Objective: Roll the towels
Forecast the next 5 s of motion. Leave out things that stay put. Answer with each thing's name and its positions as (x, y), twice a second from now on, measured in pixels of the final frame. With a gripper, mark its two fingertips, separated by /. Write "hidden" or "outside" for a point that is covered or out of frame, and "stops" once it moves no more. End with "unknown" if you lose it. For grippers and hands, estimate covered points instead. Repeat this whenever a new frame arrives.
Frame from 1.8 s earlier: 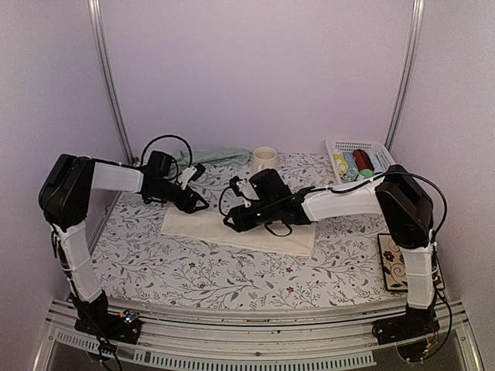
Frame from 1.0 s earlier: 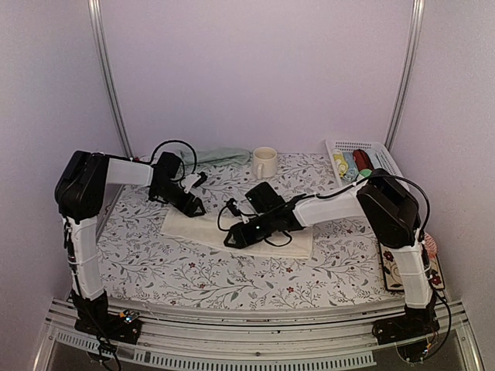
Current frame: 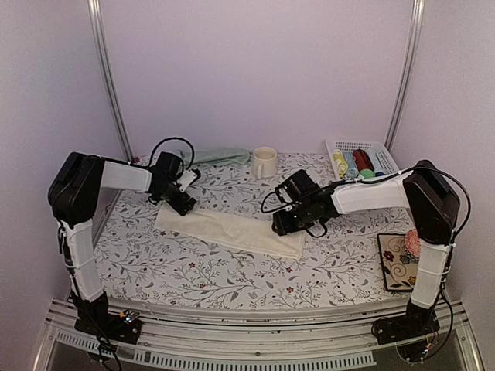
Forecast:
robot's left gripper: (173, 190)/(190, 207) (167, 191)/(184, 209) (157, 201)/(173, 220) (150, 192)/(167, 210) (150, 181)/(165, 189) (159, 200)/(170, 202) (163, 199)/(171, 200) (167, 202)/(171, 202) (171, 200)/(171, 200) (172, 195)/(172, 195) (170, 192)/(170, 192)
robot's right gripper: (272, 229)/(288, 225) (278, 228)/(292, 225) (285, 230)/(299, 228) stops

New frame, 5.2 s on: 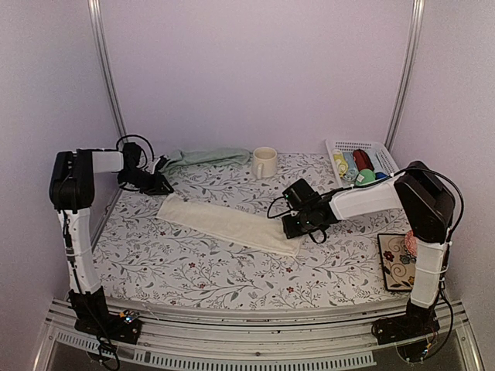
cream towel: (230, 226) (230, 226) (230, 226) (229, 224) (229, 224) (230, 223) (230, 223) (230, 223) (228, 224) (227, 235) (228, 236)
robot's left gripper: (168, 192)/(172, 191) (165, 198)/(171, 197) (168, 202)/(168, 202) (167, 187)/(167, 187) (167, 194)/(167, 194) (164, 195)/(170, 194) (159, 178)/(172, 182) (188, 190)/(195, 194) (189, 200)/(202, 210) (182, 200)/(197, 214) (181, 195)/(193, 211)
robot's right gripper: (285, 230)/(298, 227) (285, 230)/(298, 226) (285, 230)/(298, 227) (285, 230)/(298, 226) (285, 229)/(298, 226) (284, 229)/(297, 226) (271, 236)/(289, 225) (262, 232)/(274, 223) (259, 241)/(269, 232) (250, 257)/(261, 248) (282, 255)/(304, 249)

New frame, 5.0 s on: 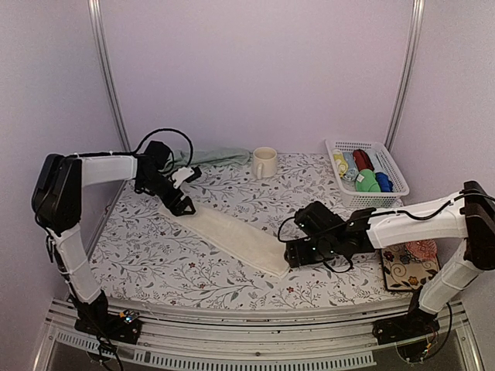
cream towel: (228, 237) (231, 237) (238, 236) (265, 231) (274, 228) (278, 225) (286, 221) (286, 221) stops
robot's left gripper: (181, 196)/(193, 212) (185, 204)/(196, 220) (184, 205)/(195, 223) (176, 189)/(189, 206) (194, 184)/(206, 199) (202, 206)/(210, 213) (211, 211)/(216, 215) (213, 210)/(218, 212) (213, 216)/(217, 217) (216, 222)/(216, 222) (209, 225)/(209, 225)
robot's right gripper: (285, 257)/(308, 253) (279, 261)/(297, 267) (284, 262)/(286, 264) (333, 225)/(334, 226) (334, 213)/(336, 213) (347, 196)/(348, 195) (347, 194)/(348, 194) (346, 194)/(347, 194) (346, 197)/(348, 197) stops

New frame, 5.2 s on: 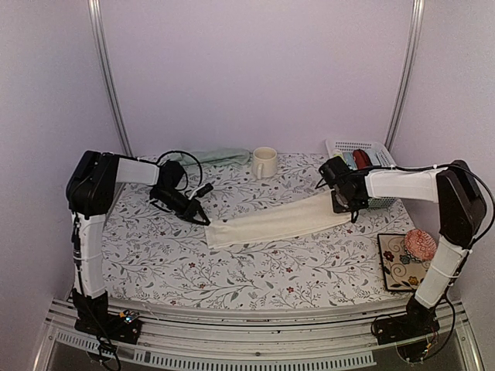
cream towel: (281, 222) (274, 206) (263, 215) (254, 228) (256, 228) (257, 228) (257, 228) (257, 228) (260, 219) (264, 197) (258, 211)
robot's left gripper: (207, 223)/(207, 223) (199, 203)/(200, 203) (191, 218)/(191, 218) (189, 226)/(189, 226) (190, 226)/(190, 227) (190, 227)/(191, 227) (191, 227)/(191, 228) (192, 228)/(192, 228) (192, 219)/(192, 219) (175, 183)/(175, 184) (162, 191)/(163, 192)
robot's right gripper: (352, 202)/(353, 201) (353, 196)/(354, 196) (331, 203)/(332, 203) (328, 224)/(343, 220) (329, 216)/(346, 215) (329, 209)/(342, 212) (324, 211)/(334, 213) (329, 215)/(333, 215) (337, 210)/(338, 210) (354, 172)/(355, 172) (344, 187)/(345, 187)

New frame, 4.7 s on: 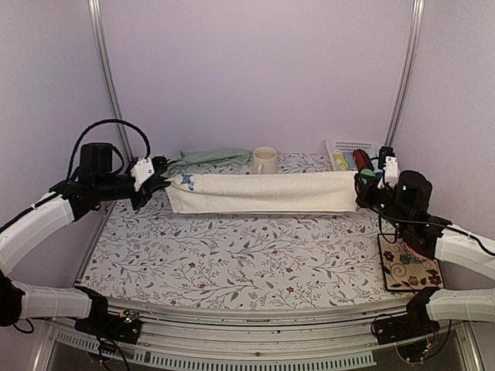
cream towel: (262, 193) (255, 226) (256, 217) (255, 215) stops
robot's left gripper: (168, 182)/(168, 182) (159, 205)/(159, 205) (178, 216)/(178, 216) (184, 209)/(184, 209) (174, 202)/(184, 214) (169, 185)/(179, 202) (196, 195)/(201, 205) (202, 202)/(202, 202) (206, 203)/(206, 203) (208, 210)/(208, 210) (206, 208)/(206, 208)
robot's right gripper: (357, 175)/(357, 175) (342, 198)/(343, 198) (333, 192)/(333, 192) (325, 187)/(326, 187) (322, 185)/(331, 184) (311, 191)/(324, 190) (283, 187)/(291, 186) (275, 197)/(275, 197) (250, 203)/(251, 203) (246, 214)/(247, 214) (247, 214)/(248, 214)

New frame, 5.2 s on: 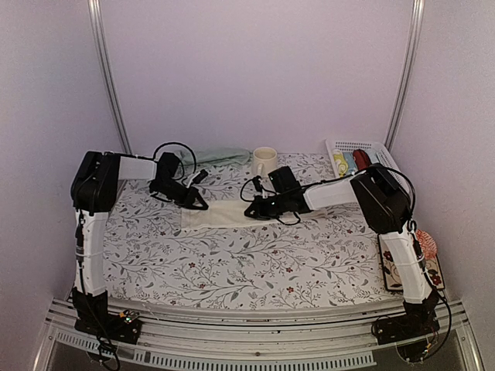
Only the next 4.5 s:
robot's left gripper: (205, 208)/(205, 208) (198, 202)/(203, 202) (193, 195)/(198, 197) (201, 189)/(207, 193) (195, 204)/(201, 211) (191, 201)/(198, 208) (193, 200)/(200, 208) (192, 197)/(199, 206) (189, 195)/(197, 205) (169, 192)/(184, 206)
robot's right gripper: (247, 214)/(248, 214) (247, 214)/(248, 214) (247, 214)/(248, 214) (251, 207)/(259, 208) (297, 204)/(312, 206) (314, 206)/(331, 208) (317, 204)/(331, 207) (321, 207)/(323, 208) (326, 193)/(328, 193) (279, 177)/(280, 177)

